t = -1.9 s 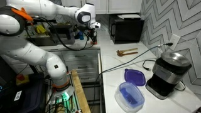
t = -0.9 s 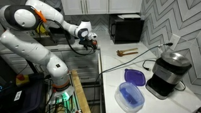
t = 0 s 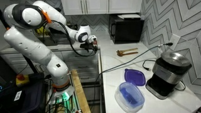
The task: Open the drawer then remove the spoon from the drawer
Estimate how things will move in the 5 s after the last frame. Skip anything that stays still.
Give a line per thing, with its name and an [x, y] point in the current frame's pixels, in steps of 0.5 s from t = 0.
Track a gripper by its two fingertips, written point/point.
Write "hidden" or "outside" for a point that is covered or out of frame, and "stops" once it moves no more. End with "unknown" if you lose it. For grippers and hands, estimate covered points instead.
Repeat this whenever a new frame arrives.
gripper: [95, 53]/[89, 52] [95, 53]/[89, 53] [96, 55]/[89, 55] [98, 56]/[91, 57] [98, 56]/[91, 57] [98, 57]/[92, 58] [98, 56]/[92, 58] [98, 57]/[92, 58] [99, 57]/[93, 58] [96, 60]/[90, 60] [93, 61]/[87, 61]

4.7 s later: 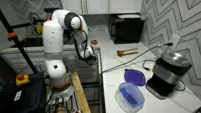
gripper: [95, 61]/[88, 62] [93, 60]/[87, 60] [94, 54]/[88, 56] [96, 51]/[90, 52] [97, 51]/[91, 53] [98, 52]/[92, 54] [99, 52]/[93, 55] [99, 53]/[94, 56] [99, 54]/[94, 57] [99, 54]/[94, 57] [98, 57]/[92, 58]

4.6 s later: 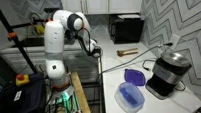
wooden drawer with white front: [106, 68] [103, 69] [99, 69] [97, 69] stops
gripper: [99, 54]/[94, 57] [97, 57]/[91, 59] [94, 57]/[88, 58] [92, 56]/[86, 57] [91, 56]/[84, 56] [91, 54]/[85, 55] [93, 53]/[87, 53] [95, 51]/[89, 50] [95, 51]/[89, 50] [97, 55]/[91, 53] [95, 59]/[92, 55]

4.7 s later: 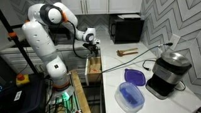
wooden drawer with white front: [95, 69] [95, 69] [95, 69] [95, 69] [95, 69] [95, 69] [93, 70] [91, 70] stops
brown spoon with orange tip: [98, 71] [98, 71] [98, 71] [98, 71] [98, 71] [98, 71] [96, 71] [93, 71] stops
gripper: [96, 57]/[92, 54] [95, 61]/[92, 57] [96, 63]/[93, 59] [96, 66]/[94, 62] [95, 69]/[93, 65] [93, 71]/[92, 66] [89, 71]/[88, 66] [89, 71]/[87, 66] [92, 71]/[89, 66] [95, 71]/[92, 68] [95, 73]/[94, 69]

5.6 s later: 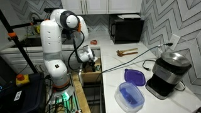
brown spoon with orange tip: [93, 71] [93, 71] [93, 71] [94, 71] [93, 69] [92, 68] [91, 64] [90, 63] [90, 59] [91, 54] [99, 53]
gripper: [96, 74]/[95, 70] [97, 75]/[96, 71] [98, 74]/[97, 72] [97, 74]/[97, 74] [96, 73]/[96, 73] [95, 69]/[95, 69] [93, 65]/[93, 65] [93, 65]/[93, 65] [92, 61]/[92, 61] [93, 55]/[93, 55] [102, 54]/[102, 54]

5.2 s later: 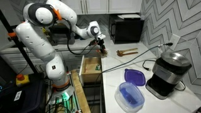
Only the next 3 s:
brown spoon with orange tip: [102, 52] [104, 54] [106, 55] [108, 56] stops
gripper: [105, 54]/[105, 54] [110, 57]/[110, 57] [112, 58]/[112, 57] [111, 57]/[112, 54] [111, 53]/[111, 50] [108, 50]/[109, 47] [106, 49]/[107, 46]

